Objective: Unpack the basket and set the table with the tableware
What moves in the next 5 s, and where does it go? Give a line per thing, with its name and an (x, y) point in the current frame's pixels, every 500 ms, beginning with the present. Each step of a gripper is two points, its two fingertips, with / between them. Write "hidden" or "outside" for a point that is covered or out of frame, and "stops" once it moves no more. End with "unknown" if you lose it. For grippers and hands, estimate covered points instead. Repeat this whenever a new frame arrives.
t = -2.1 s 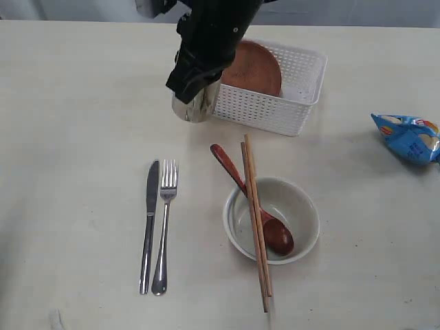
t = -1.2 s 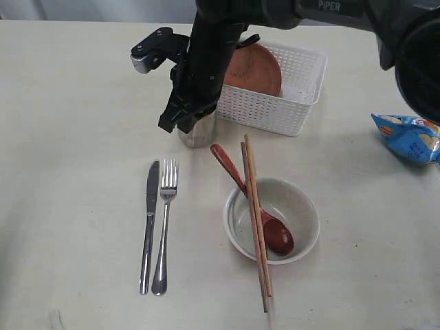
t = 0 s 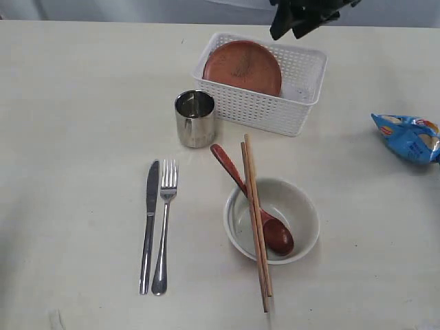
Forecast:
brown wooden plate: (242, 72) (242, 72) (241, 72) (238, 72) (253, 62) (319, 30) (365, 49) (339, 73) (304, 75) (290, 89) (285, 110)
white plastic basket: (260, 84) (260, 84) (259, 84) (255, 86) (250, 87) (250, 87) (250, 87) (227, 79) (189, 71) (170, 67) (170, 67)
robot's right gripper: (268, 36)/(291, 35) (266, 71)/(284, 67) (258, 78)/(280, 75) (263, 84)/(267, 83) (269, 47)/(273, 46) outside (421, 31)/(427, 31) (380, 80)/(385, 81) (306, 69)/(310, 70) (331, 104)/(336, 106) (319, 104)/(323, 106)

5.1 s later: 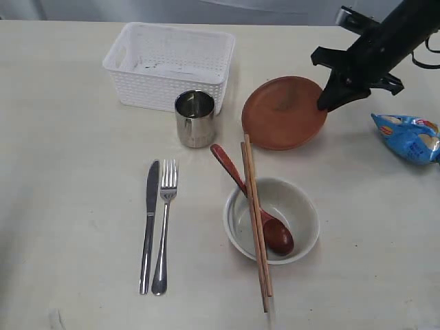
brown wooden plate: (285, 113) (278, 122) (275, 131) (272, 137) stops
blue chip bag: (410, 138) (410, 138) (410, 138) (410, 138) (388, 133) (350, 123) (313, 114) (274, 129) (273, 129) (274, 125) (272, 130)
robot's right gripper: (317, 107)/(321, 108) (309, 115)/(318, 117) (325, 102)/(348, 104) (382, 99)/(424, 94) (388, 132)/(429, 125) (402, 144)/(406, 143) (330, 99)/(330, 99) (266, 125)/(267, 125) (265, 124)/(289, 110) (272, 108)/(297, 93) (263, 117)/(264, 117)

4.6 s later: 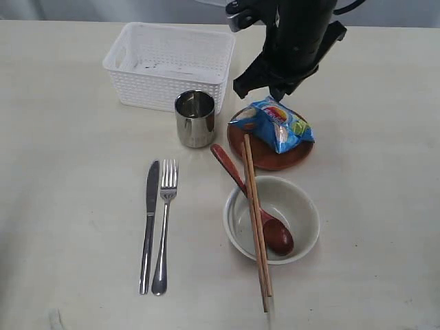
robot's right gripper: (274, 99)/(287, 91) (262, 122)/(262, 122) (261, 121)/(261, 121) (265, 112)/(265, 112) (299, 124)/(299, 124) (307, 60)/(308, 60) outside outside stops

